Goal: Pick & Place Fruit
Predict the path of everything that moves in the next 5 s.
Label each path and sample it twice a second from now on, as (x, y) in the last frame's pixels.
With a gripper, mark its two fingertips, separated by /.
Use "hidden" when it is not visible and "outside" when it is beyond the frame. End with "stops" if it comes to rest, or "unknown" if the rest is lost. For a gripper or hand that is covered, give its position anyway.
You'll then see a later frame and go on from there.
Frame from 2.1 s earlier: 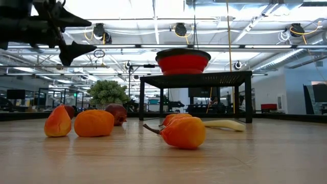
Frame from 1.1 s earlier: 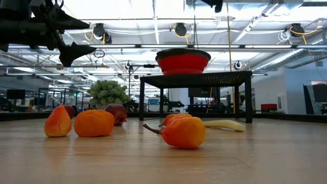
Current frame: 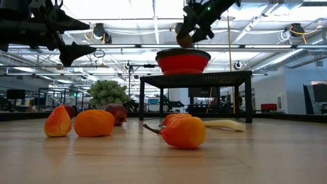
brown kiwi: (185, 40) (186, 48) (186, 51) (185, 50) (185, 50) (185, 50) hidden hidden hidden hidden hidden
robot's left gripper: (97, 49)/(90, 28) (96, 51)/(89, 32) (96, 52)/(89, 33) (96, 52)/(89, 33) (96, 52)/(89, 33) (96, 52)/(89, 33) (96, 52)/(89, 33) (96, 52)/(89, 33) (96, 53)/(89, 32) (96, 53)/(90, 31) (96, 55)/(95, 34)
robot's right gripper: (178, 37)/(187, 43) (179, 44)/(189, 51) (179, 47)/(188, 55) (176, 45)/(186, 52) (177, 45)/(186, 52) (178, 49)/(187, 56) (178, 54)/(187, 61) (176, 52)/(187, 60) (176, 38)/(183, 46) (184, 23)/(185, 25) (199, 13)/(199, 13)

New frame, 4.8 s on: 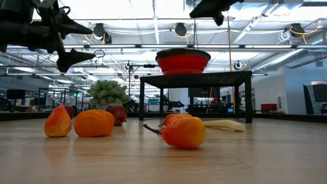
small red apple: (66, 112) (66, 112) (66, 112) (66, 112) (66, 112) (66, 112) (66, 112) (66, 112) (66, 112) (78, 96) (104, 62)
robot's left gripper: (96, 56)/(92, 33) (94, 53)/(96, 34) (94, 67)/(104, 50) (76, 79)/(95, 66) (63, 89)/(85, 81) (58, 95)/(79, 92) (54, 103)/(76, 105) (51, 111)/(70, 115) (55, 115)/(68, 119) (55, 112)/(63, 113) (112, 57)/(115, 48)
robot's right gripper: (190, 15)/(190, 15) (217, 18)/(217, 18) (235, 18)/(235, 19) (248, 18)/(248, 18) (258, 13)/(258, 13) stops

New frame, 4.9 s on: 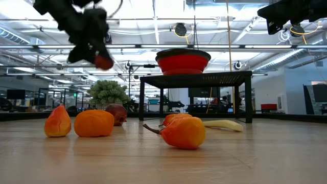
small red apple: (104, 62) hidden hidden hidden hidden hidden hidden hidden (134, 0) (156, 5) (174, 26)
robot's left gripper: (104, 70)/(109, 63) outside outside outside outside outside outside outside outside (156, 6)/outside (178, 29)/(183, 24)

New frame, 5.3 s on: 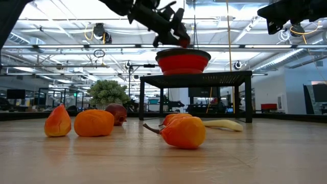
robot's left gripper: (183, 43)/(189, 38) (182, 58)/(188, 54) (180, 61)/(186, 57) (179, 62)/(187, 57) (174, 26)/(181, 16) (166, 8)/outside (145, 8)/outside (119, 33)/(132, 25) (109, 64)/(131, 62) (94, 91)/(123, 95) (99, 117)/(133, 116)

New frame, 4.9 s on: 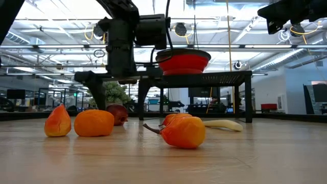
robot's left gripper: (100, 116)/(133, 116) (100, 119)/(134, 118) (99, 125)/(127, 124) (105, 124)/(123, 124) (117, 99)/(132, 95) (171, 16)/outside outside outside outside outside outside

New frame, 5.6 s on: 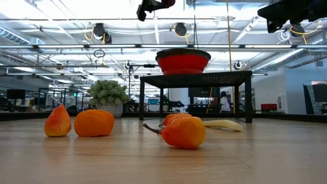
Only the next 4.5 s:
dark red pomegranate: (168, 1) (174, 24) (180, 47) hidden hidden hidden hidden hidden hidden hidden
robot's left gripper: (170, 3)/outside (180, 25)/(187, 18) (182, 52)/(190, 48) (180, 57)/(188, 56) (178, 59)/(186, 58) (173, 55)/(183, 55) (171, 10)/(182, 1) outside outside (123, 49)/(117, 40)

